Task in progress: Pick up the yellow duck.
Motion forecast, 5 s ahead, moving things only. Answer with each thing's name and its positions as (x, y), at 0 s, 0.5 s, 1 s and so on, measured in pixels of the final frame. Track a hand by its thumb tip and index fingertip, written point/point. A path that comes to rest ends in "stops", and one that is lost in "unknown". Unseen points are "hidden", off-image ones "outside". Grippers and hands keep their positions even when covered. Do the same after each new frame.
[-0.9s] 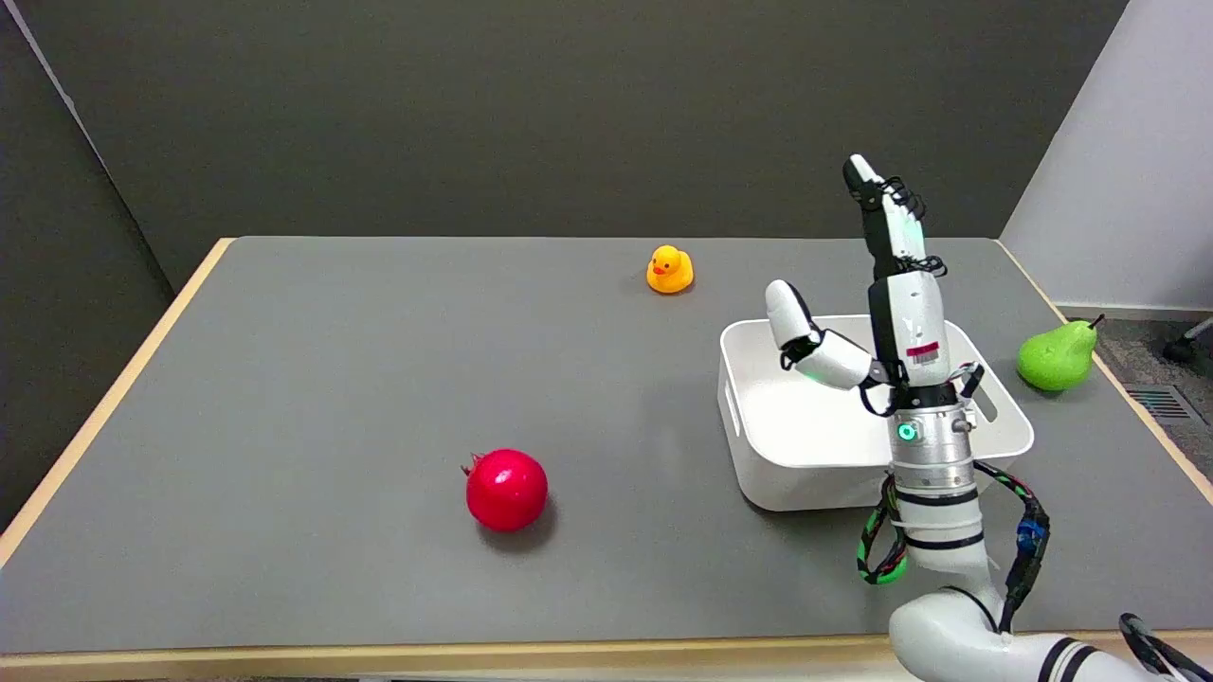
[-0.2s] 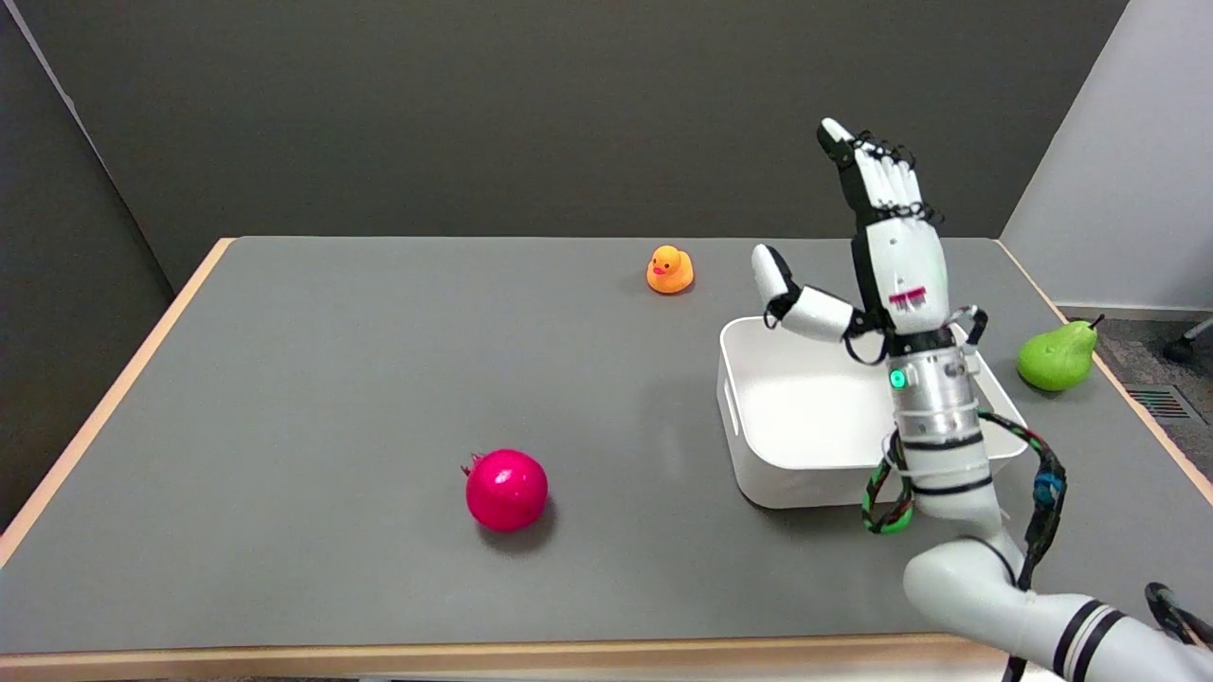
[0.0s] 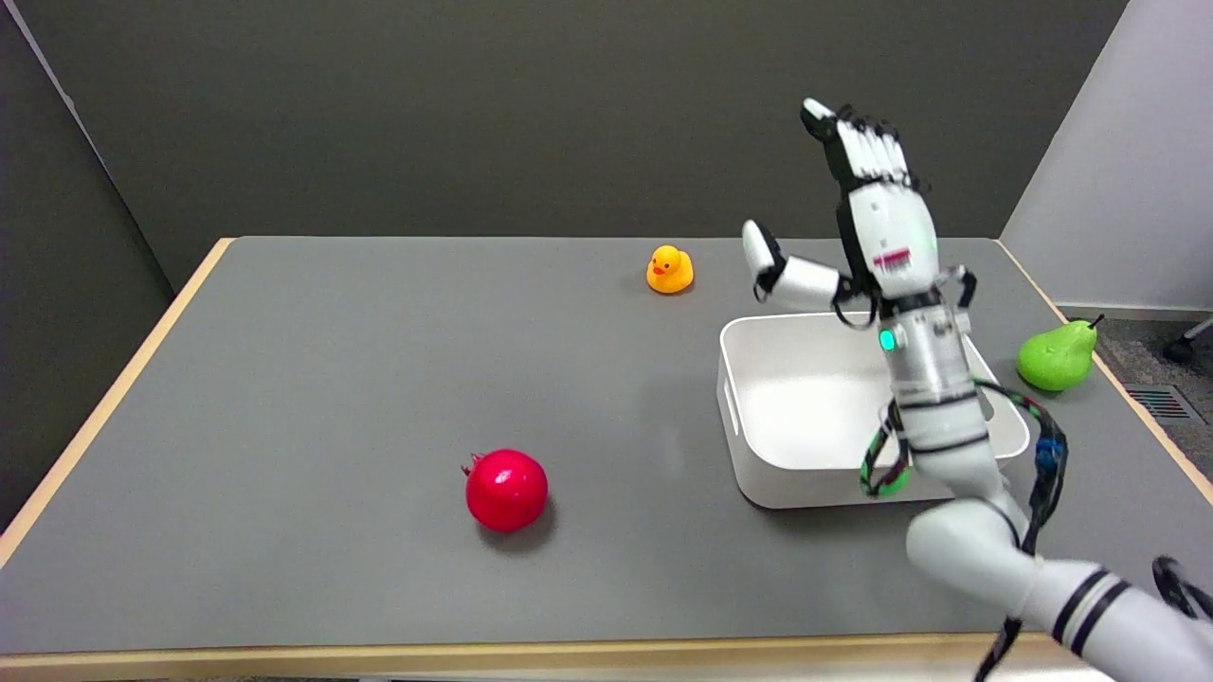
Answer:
five-fingered robot hand: (751, 225)/(807, 104) (697, 131)/(747, 19) (641, 176)/(673, 95) (639, 213)/(663, 150) (641, 249)/(665, 196) (643, 270)/(674, 222) (641, 277)/(674, 234) (646, 294)/(673, 247) (645, 304)/(670, 251) (637, 305)/(664, 245) (625, 299)/(654, 237)

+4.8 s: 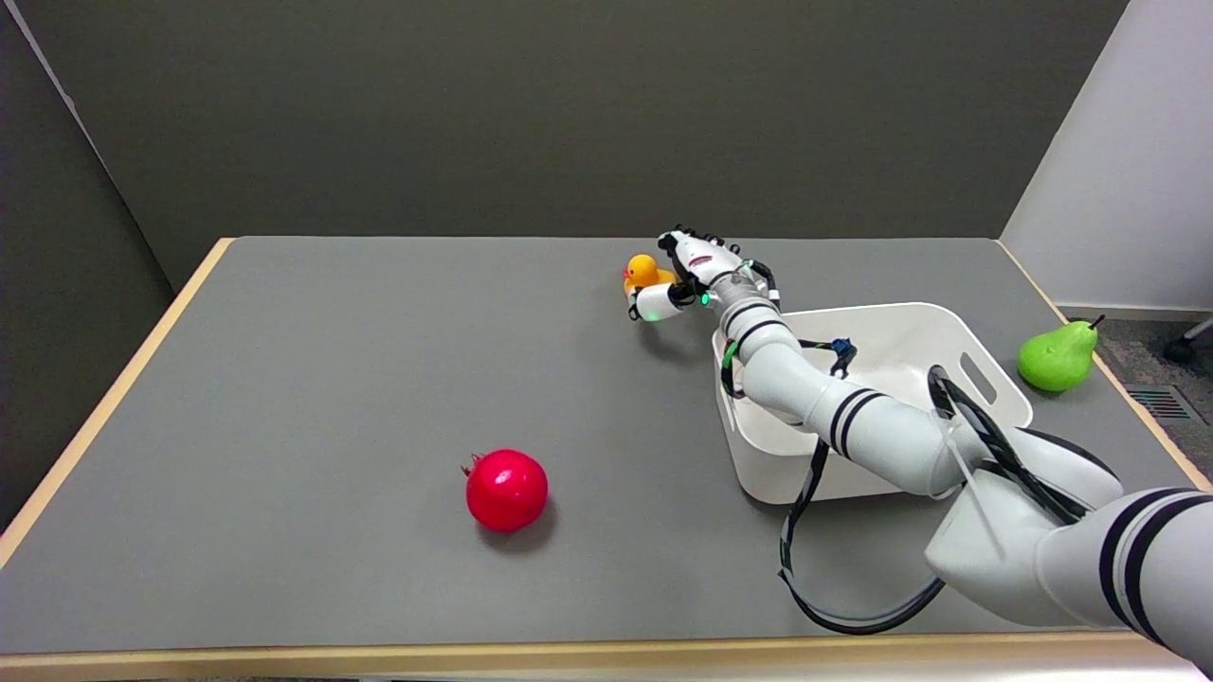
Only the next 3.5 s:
five-fingered robot hand: (633, 305)/(661, 243) (612, 291)/(642, 229) (595, 280)/(624, 220) (594, 282)/(622, 222) (604, 292)/(634, 229) (615, 300)/(640, 244) (622, 300)/(638, 264) (624, 294)/(637, 267)

